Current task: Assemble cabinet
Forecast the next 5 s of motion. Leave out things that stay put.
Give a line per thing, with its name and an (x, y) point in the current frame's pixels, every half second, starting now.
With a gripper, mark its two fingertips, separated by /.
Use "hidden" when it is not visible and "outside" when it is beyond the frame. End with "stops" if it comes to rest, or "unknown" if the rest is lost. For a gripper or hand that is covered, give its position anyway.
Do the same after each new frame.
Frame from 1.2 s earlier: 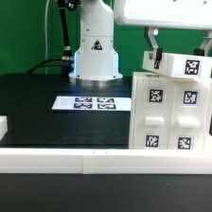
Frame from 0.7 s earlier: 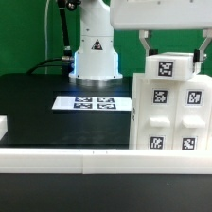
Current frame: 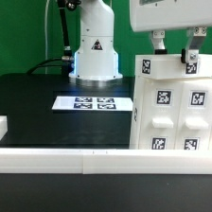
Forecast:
white cabinet top: (176, 66) (179, 66) (180, 66) (172, 67) stops
white cabinet body with doors: (174, 116) (175, 116) (176, 116) (168, 116) stops
gripper: (163, 61)/(186, 62) (172, 61)/(176, 63) (181, 60)/(174, 62) (182, 53)/(179, 53) (184, 47)/(184, 44) (168, 46)/(210, 41) (155, 47)/outside (158, 47)/(207, 46) (157, 58)/(191, 57) (154, 61)/(188, 60) (159, 61)/(185, 60)

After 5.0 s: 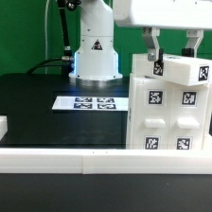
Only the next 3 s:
white cabinet top: (173, 68) (174, 68) (171, 67) (173, 67) (171, 67) (170, 67) (168, 67)
gripper: (159, 61)/(185, 60) (155, 60)/(189, 60) (152, 59)/(189, 59) (163, 62)/(191, 61) (174, 62)/(184, 61) (180, 61)/(177, 60) (181, 62)/(177, 61)

